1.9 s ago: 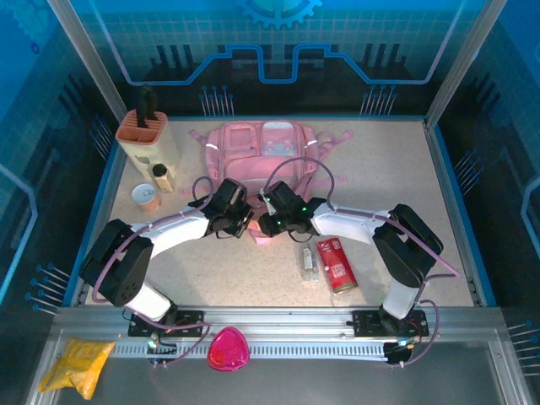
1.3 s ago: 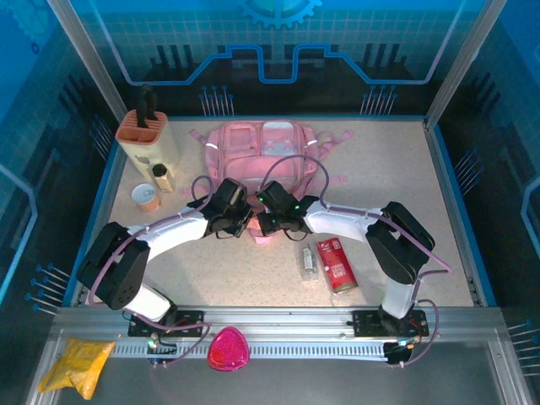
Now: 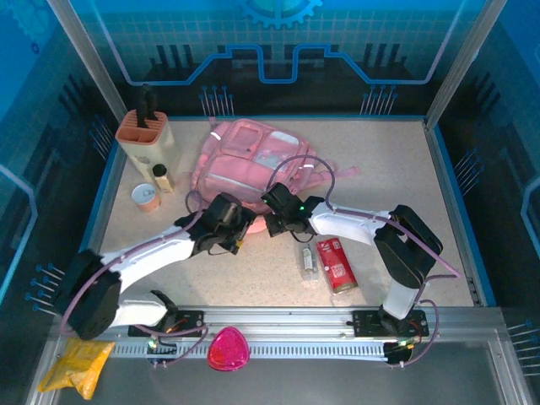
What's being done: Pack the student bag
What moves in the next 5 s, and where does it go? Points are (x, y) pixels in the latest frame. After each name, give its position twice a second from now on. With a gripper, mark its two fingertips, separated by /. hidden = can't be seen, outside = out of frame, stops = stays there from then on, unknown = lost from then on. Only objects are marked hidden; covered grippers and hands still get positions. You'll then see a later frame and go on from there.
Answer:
robot's left gripper: (242, 239)/(253, 220) (245, 226)/(246, 226) (217, 231)/(221, 223) (228, 215)/(242, 202) (241, 211)/(258, 199) (261, 215)/(281, 204) (258, 208)/(280, 201) (250, 198)/(275, 195) (271, 192)/(286, 191) (263, 183)/(278, 181) (261, 185)/(277, 185)
robot's right gripper: (275, 221)/(275, 221) (284, 211)/(284, 211) (291, 203)/(298, 201) (282, 169)/(297, 172) (284, 177)/(299, 184) (288, 178)/(288, 178) (292, 171)/(292, 171) stops

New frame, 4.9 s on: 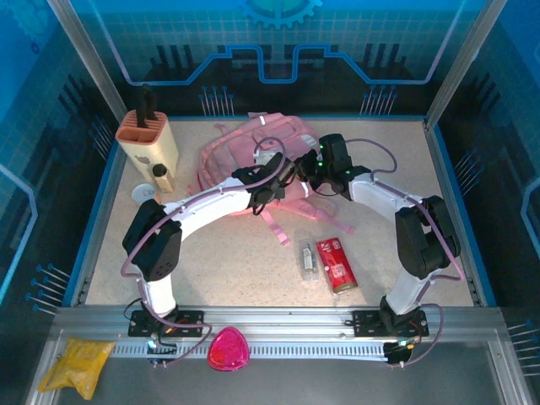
pink backpack: (257, 165) (257, 165) (257, 165) (252, 168) (245, 171) (245, 171) (248, 169) (261, 166) (266, 162) stops
robot's left gripper: (259, 185)/(275, 184) (266, 187)/(277, 188) (268, 182)/(272, 182) (262, 188)/(262, 188) (241, 199)/(241, 199) (243, 199)/(243, 199) (250, 198)/(250, 198) (245, 199)/(246, 199) (254, 198)/(254, 198) stops
robot's right gripper: (291, 167)/(291, 167) (291, 167)/(291, 167) (291, 167)/(291, 167) (294, 166)/(294, 166) (287, 164)/(290, 168) (263, 189)/(273, 203) (276, 189)/(276, 189) (303, 170)/(303, 170) (305, 155)/(313, 162) (271, 185)/(279, 194) (270, 186)/(270, 186)

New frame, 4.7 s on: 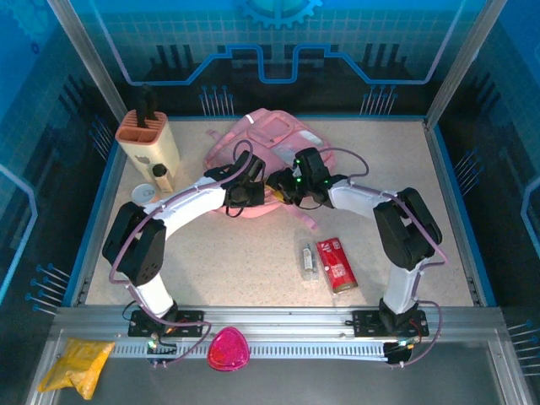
pink backpack: (267, 162) (267, 162) (258, 166) (249, 172) (249, 172) (249, 172) (254, 172) (259, 170) (263, 168) stops
robot's left gripper: (255, 199)/(255, 199) (248, 198)/(249, 198) (254, 196)/(254, 196) (274, 202)/(274, 202) (274, 202)/(274, 202) (273, 203)/(273, 203) (255, 216)/(255, 216) (230, 201)/(230, 201) (236, 193)/(237, 193) stops
robot's right gripper: (267, 186)/(273, 193) (273, 186)/(273, 186) (293, 164)/(293, 164) (296, 169)/(303, 175) (279, 186)/(287, 194) (280, 191)/(280, 191) (295, 182)/(295, 182) (298, 184)/(298, 184) (296, 180)/(302, 187) (272, 194)/(282, 204) (280, 197)/(280, 197)

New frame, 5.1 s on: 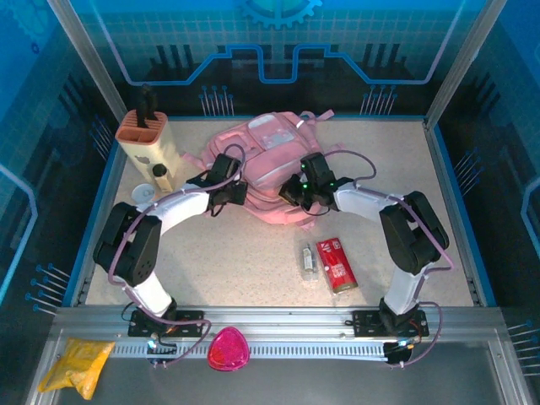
red stationery pack: (337, 266) (337, 266) (337, 266) (334, 264) (328, 258) (321, 253) (318, 249) (318, 249) (318, 249) (310, 248) (305, 247)
small clear plastic case: (308, 261) (308, 261) (308, 261) (306, 261) (301, 260) (296, 259) (294, 259) (294, 258) (294, 257) (283, 252) (279, 251)
robot's left gripper: (237, 190)/(238, 190) (235, 184)/(236, 184) (222, 173)/(236, 175) (237, 200)/(254, 197) (287, 247)/(301, 245) (302, 248)/(312, 247) (296, 246)/(304, 245) (307, 236)/(310, 235) (306, 234)/(307, 234) stops
robot's right gripper: (282, 196)/(282, 196) (282, 191)/(282, 191) (282, 187)/(285, 189) (305, 208)/(324, 215) (335, 258)/(354, 264) (325, 270)/(334, 273) (310, 250)/(319, 254) (324, 255)/(338, 261) (322, 255)/(335, 261) (310, 252)/(322, 258) (308, 250)/(316, 254)

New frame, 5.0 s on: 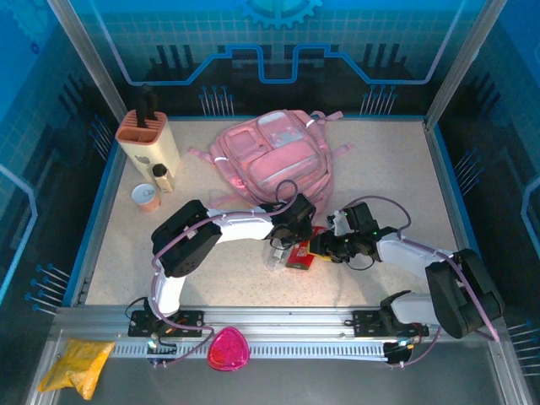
red stationery pack: (305, 247) (317, 240) (332, 228) (341, 218) (341, 214) (336, 200) (335, 190) (334, 181) (334, 173) (334, 178) (304, 167)
robot's left gripper: (305, 236)/(305, 236) (305, 234)/(306, 234) (288, 198)/(301, 200) (287, 184)/(301, 196) (290, 180)/(297, 185) (294, 175)/(294, 175) (292, 151)/(292, 152) (280, 165)/(284, 168) (282, 172)/(295, 184) (288, 166)/(289, 167) (281, 144)/(282, 145)
robot's right gripper: (308, 250)/(315, 254) (315, 253)/(315, 253) (338, 234)/(338, 234) (345, 226)/(345, 226) (344, 225)/(344, 225) (342, 212)/(342, 212) (312, 186)/(312, 186) (311, 178)/(311, 178) (336, 183)/(336, 183) (337, 187)/(337, 187) (303, 179)/(303, 179)

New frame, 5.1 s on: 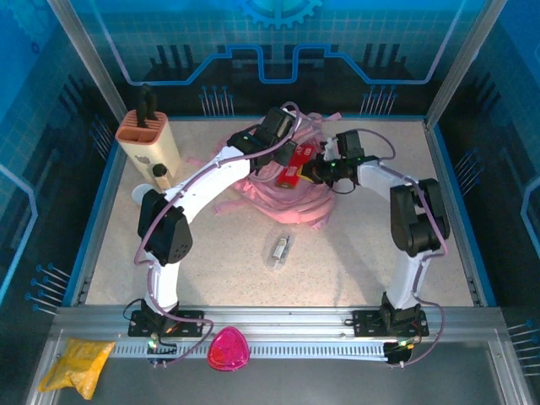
pink backpack: (279, 168) (280, 168) (281, 169) (281, 169) (281, 169) (289, 167) (295, 167) (301, 167) stops
robot's left gripper: (282, 145)/(283, 145) (282, 145)/(283, 146) (272, 160)/(288, 161) (233, 181)/(243, 172) (243, 182)/(250, 175) (258, 184)/(259, 182) (269, 182)/(270, 181) (277, 185)/(278, 184) (277, 184)/(278, 184) stops
robot's right gripper: (299, 175)/(299, 175) (296, 169)/(304, 174) (318, 179)/(330, 185) (311, 197)/(324, 202) (310, 199)/(323, 204) (309, 199)/(323, 204) (287, 200)/(300, 202) (280, 200)/(287, 202) (280, 201)/(286, 202) (285, 202)/(286, 202) (293, 207)/(293, 207)

